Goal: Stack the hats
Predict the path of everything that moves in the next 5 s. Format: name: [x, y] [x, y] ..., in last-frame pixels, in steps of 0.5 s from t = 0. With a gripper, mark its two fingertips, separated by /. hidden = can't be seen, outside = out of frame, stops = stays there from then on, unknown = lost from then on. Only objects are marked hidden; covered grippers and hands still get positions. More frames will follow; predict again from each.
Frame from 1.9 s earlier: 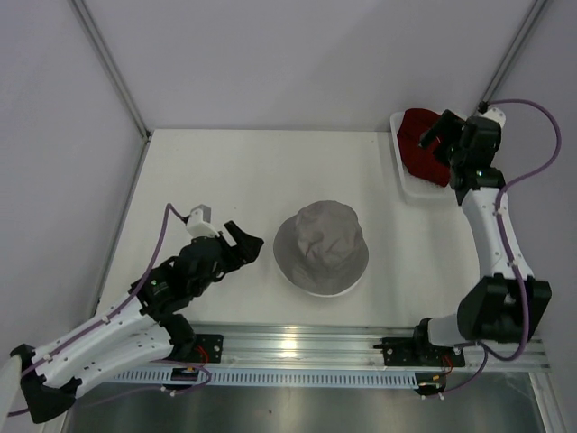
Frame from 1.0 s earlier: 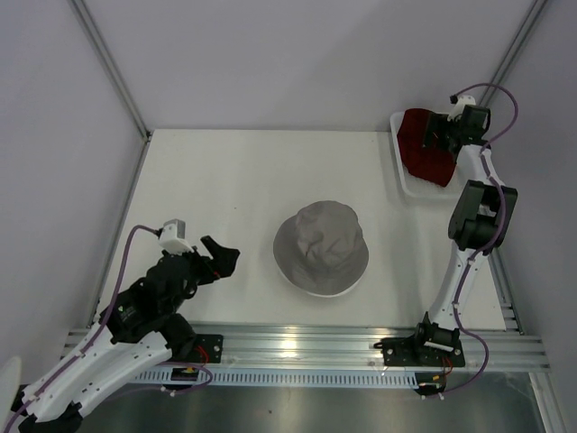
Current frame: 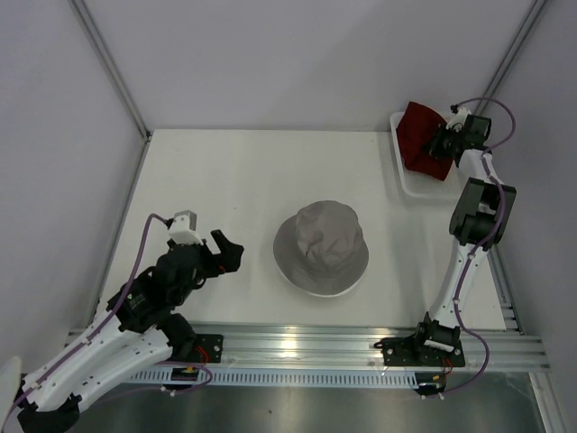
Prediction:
red bucket hat: [424, 141] [403, 88] [273, 167] [296, 204] [279, 206] [260, 200] [279, 216] [321, 229] [326, 236] [326, 241] [326, 241]
robot's left gripper: [212, 251]/[241, 247] [220, 239]/[249, 236] [207, 238]/[233, 231] [188, 251]/[210, 240] [200, 250]/[224, 240] [195, 250]/[219, 240] [190, 252]/[212, 241] [200, 251]/[225, 240] [237, 244]/[257, 233] [263, 240]/[281, 229] [261, 226]/[277, 216]
robot's right gripper: [422, 148]/[422, 148] [426, 71]/[426, 71] [296, 126]/[296, 126] [321, 186]/[321, 186] [288, 184]/[288, 184] [273, 180]/[273, 180] [291, 193]/[291, 193] [354, 217]/[354, 217] [368, 245]/[373, 250] [386, 240]/[400, 251] [396, 196]/[407, 205]

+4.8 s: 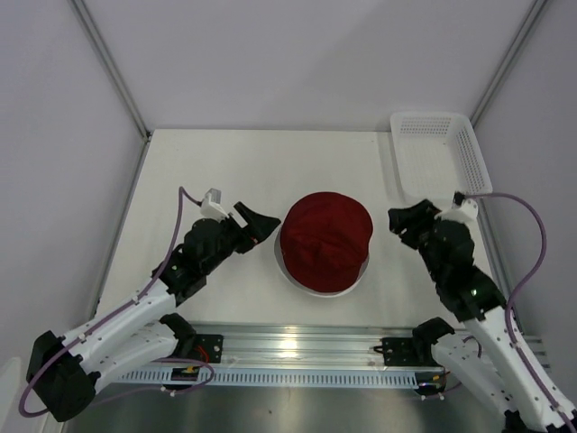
robot's left gripper: [261, 230]/[278, 220] [270, 233]/[285, 226] [274, 230]/[289, 224] [278, 230]/[294, 223] [277, 235]/[291, 228] [287, 232]/[296, 227] [289, 230]/[289, 230] [286, 241]/[286, 241] [287, 250]/[287, 250] [285, 253]/[285, 253] [261, 254]/[274, 252]
robot's right gripper: [391, 210]/[405, 219] [375, 204]/[385, 209] [363, 218]/[370, 222] [364, 220]/[364, 220] [366, 227]/[366, 227] [366, 230]/[366, 230] [369, 232]/[369, 232] [365, 237]/[365, 237] [358, 241]/[358, 241] [358, 235]/[359, 236] [364, 202]/[387, 210]

